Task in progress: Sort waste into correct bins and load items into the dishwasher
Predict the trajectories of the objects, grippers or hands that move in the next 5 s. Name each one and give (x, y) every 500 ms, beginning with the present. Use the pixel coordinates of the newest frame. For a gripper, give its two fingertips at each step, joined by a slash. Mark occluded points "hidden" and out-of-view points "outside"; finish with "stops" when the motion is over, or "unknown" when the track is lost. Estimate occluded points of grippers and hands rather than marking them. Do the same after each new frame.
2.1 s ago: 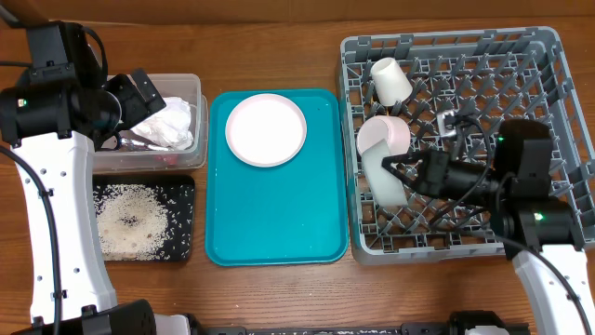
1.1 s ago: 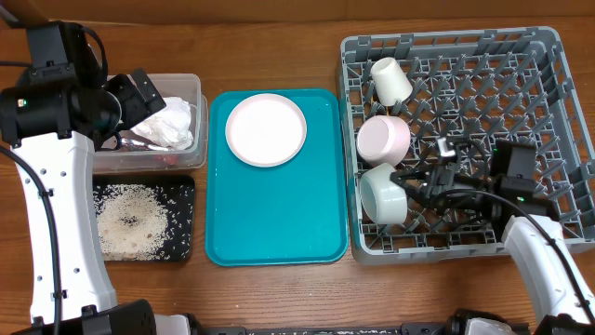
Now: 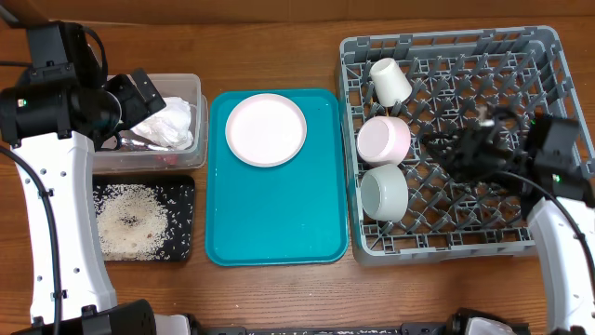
pink plate: (266, 129) (266, 129) (266, 129) (265, 132) (266, 148) (266, 163) (266, 173) (266, 181) (266, 181) (266, 181) (274, 162)
robot's right gripper: (421, 139)/(425, 147) (322, 140)/(345, 130) (248, 136)/(277, 116) (259, 161)/(276, 150) (260, 178)/(268, 172) (256, 210)/(260, 209) (261, 170)/(269, 167) (286, 152)/(300, 146) (289, 154)/(303, 147) (296, 163)/(307, 157) (295, 167)/(303, 164)

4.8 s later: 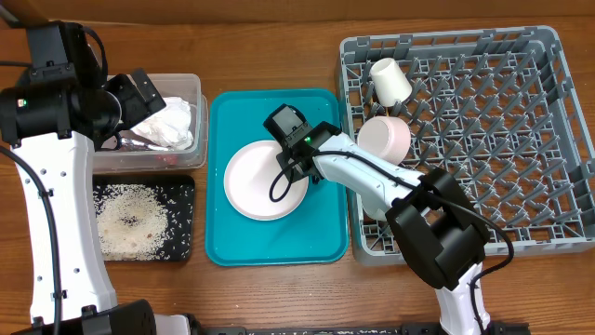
pink plate: (266, 181) (286, 134) (307, 87) (339, 54) (418, 80) (464, 95) (459, 96) (441, 97) (435, 112) (429, 117) (427, 120)
robot's right gripper: (296, 165)/(305, 161) (297, 168)/(299, 167) (291, 140)/(291, 140) (423, 44)/(424, 44) (524, 68)/(524, 68) (511, 92)/(512, 92) (508, 86)/(508, 86) (481, 76)/(481, 76) (475, 88)/(475, 88) (462, 92)/(470, 88) (423, 80)/(455, 65)

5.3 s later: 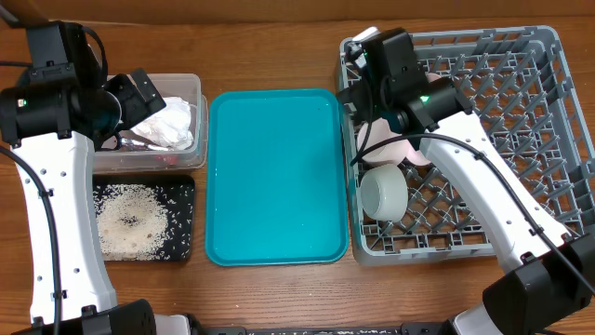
robot's left gripper: (111, 128)/(156, 97) (111, 128)/(156, 97) (111, 128)/(156, 97) (111, 128)/(156, 97) (111, 128)/(156, 97) (111, 128)/(156, 97) (111, 128)/(156, 97) (111, 128)/(156, 97) (111, 128)/(156, 97) (111, 128)/(156, 97) (123, 122)/(172, 94)
robot's right gripper: (344, 99)/(387, 74) (315, 112)/(353, 88) (315, 113)/(352, 88) (348, 92)/(397, 59) (431, 133)/(497, 105) (414, 195)/(462, 176) (409, 197)/(454, 184) (425, 192)/(474, 184) stops

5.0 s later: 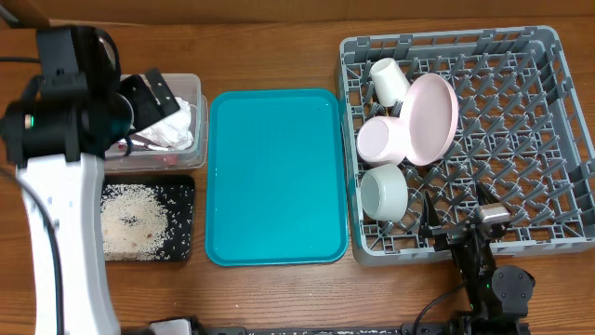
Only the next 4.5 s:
robot's left gripper: (123, 122)/(172, 94) (113, 167)/(173, 144) (143, 219)/(193, 203) (154, 183)/(200, 179) (163, 200)/(205, 192) (159, 198)/(208, 196) stops

